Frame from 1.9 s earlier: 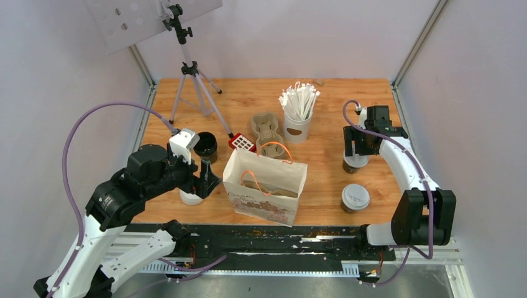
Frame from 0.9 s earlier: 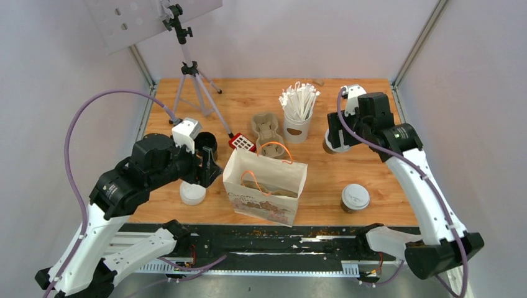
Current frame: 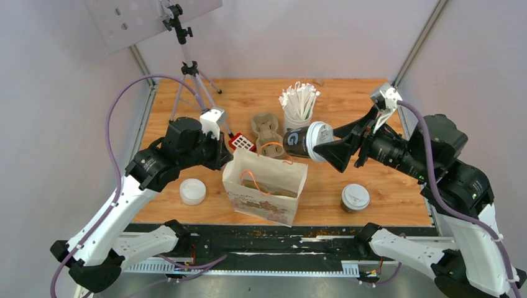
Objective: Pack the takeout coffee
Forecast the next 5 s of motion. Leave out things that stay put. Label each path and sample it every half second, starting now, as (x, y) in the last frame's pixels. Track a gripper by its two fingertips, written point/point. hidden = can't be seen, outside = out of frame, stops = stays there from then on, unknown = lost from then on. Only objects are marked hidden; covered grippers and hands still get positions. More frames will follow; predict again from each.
dark coffee cup with white lid: (308, 141) (287, 146) (274, 159) (269, 166) (278, 154) (273, 164) (270, 170) hidden hidden hidden hidden
paper bag with orange handles: (264, 186) (264, 186) (264, 186) (264, 186) (264, 169) (264, 170) (262, 175) (262, 177) (266, 170) (268, 172) (267, 181)
robot's left gripper: (232, 156)/(232, 156) (235, 149)/(235, 149) (227, 147)/(236, 149) (227, 159)/(234, 161) (237, 149)/(237, 149) (230, 147)/(238, 150) (218, 159)/(234, 165) (229, 168)/(232, 168) (241, 159)/(242, 160) (237, 154)/(246, 160) (225, 176)/(237, 182)
robot's right gripper: (315, 145)/(331, 130) (297, 147)/(309, 132) (282, 161)/(294, 144) (271, 170)/(286, 151) (276, 161)/(291, 140) (270, 167)/(279, 144) (273, 185)/(277, 160) (272, 186)/(276, 161) (271, 179)/(275, 155) (273, 184)/(276, 160) (272, 200)/(273, 175)

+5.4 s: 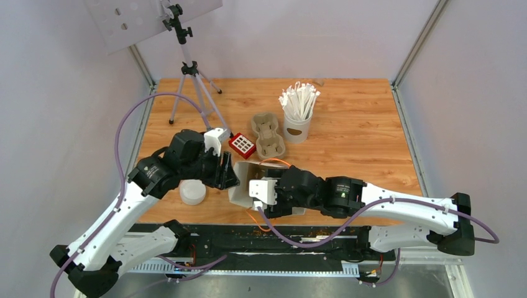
paper bag with orange handles: (267, 188) (267, 184) (268, 180) (270, 179) (273, 178) (275, 180) (275, 181) stops
robot's left gripper: (229, 179)/(239, 183) (234, 177)/(234, 177) (236, 167)/(236, 167) (238, 168)/(238, 168) (236, 168)/(243, 174) (230, 177)/(241, 187) (237, 175)/(242, 179) (240, 183)/(240, 183) (242, 192)/(242, 192) stops
robot's right gripper: (271, 202)/(272, 178) (268, 197)/(269, 174) (264, 188)/(266, 165) (275, 188)/(275, 166) (279, 193)/(279, 170) (280, 196)/(280, 173) (279, 196)/(279, 174) (283, 196)/(282, 174) (281, 197)/(279, 175) (286, 192)/(283, 170) (287, 193)/(283, 173)

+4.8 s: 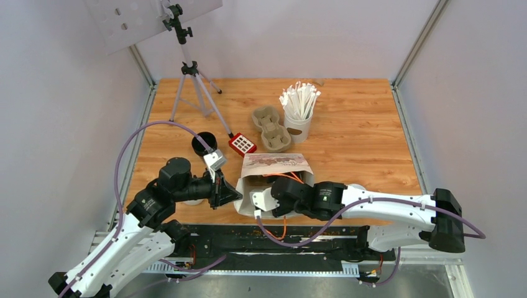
robot's right gripper: (287, 192)/(284, 172) (288, 193)/(285, 173) (289, 187)/(287, 167) (289, 187)/(287, 166) (287, 186)/(285, 166) (287, 183)/(286, 164) (287, 183)/(287, 163) (288, 183)/(287, 161) (284, 181)/(283, 158) (283, 180)/(282, 164) (282, 176)/(282, 171)

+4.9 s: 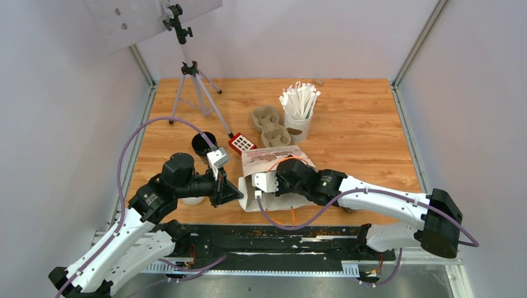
paper bag with orange handles: (276, 178) (276, 178) (276, 177) (277, 175) (279, 173) (279, 173) (279, 171) (276, 170) (274, 171) (272, 171) (266, 170)
robot's left gripper: (243, 195)/(243, 195) (243, 195)/(243, 195) (243, 195)/(243, 195) (243, 195)/(243, 195) (242, 194)/(244, 196) (244, 187)/(250, 195) (249, 187)/(250, 188) (248, 184)/(248, 184) (245, 184)/(245, 184) (240, 183)/(240, 183) (235, 177)/(235, 177)
robot's right gripper: (282, 176)/(282, 170) (284, 173)/(284, 168) (285, 170)/(285, 166) (286, 169)/(286, 165) (286, 169)/(287, 164) (286, 169)/(287, 164) (286, 170)/(287, 163) (284, 170)/(286, 158) (277, 168)/(282, 149) (266, 153)/(278, 131) (264, 134)/(281, 114)

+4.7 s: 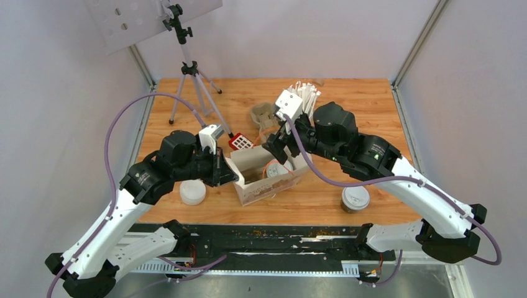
dark coffee cup with white lid: (278, 170) (274, 167) (269, 164) stops
dark coffee cup with white lid: (355, 198) (355, 198) (355, 198) (355, 198) (355, 198) (355, 198) (355, 198) (354, 198) (350, 194) (346, 188) (338, 174)
paper bag with orange handles: (268, 171) (264, 169) (259, 166) stops
robot's left gripper: (237, 177)/(237, 177) (231, 175)/(235, 176) (208, 167)/(228, 175) (202, 165)/(224, 174) (201, 165)/(223, 175) stops
robot's right gripper: (264, 144)/(278, 123) (277, 121)/(301, 106) (317, 149)/(347, 150) (339, 167)/(366, 179) (350, 180)/(374, 198) (348, 182)/(370, 201) (348, 184)/(368, 202) (349, 182)/(370, 201) (349, 186)/(368, 204) (342, 179)/(361, 192) (333, 165)/(353, 170)

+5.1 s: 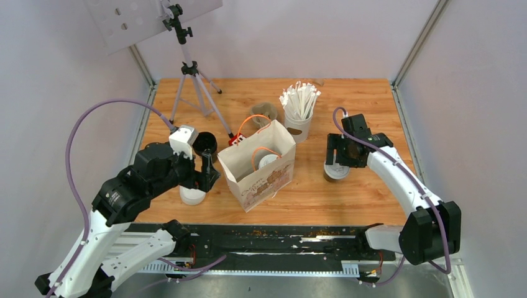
robot's right gripper: (328, 162)/(348, 165) (324, 160)/(347, 159) (325, 154)/(350, 152) (326, 157)/(351, 156) (323, 159)/(346, 157) (324, 160)/(346, 159) (324, 160)/(346, 158) (323, 162)/(346, 159) (326, 157)/(351, 154) (325, 160)/(350, 156) (326, 162)/(350, 158)

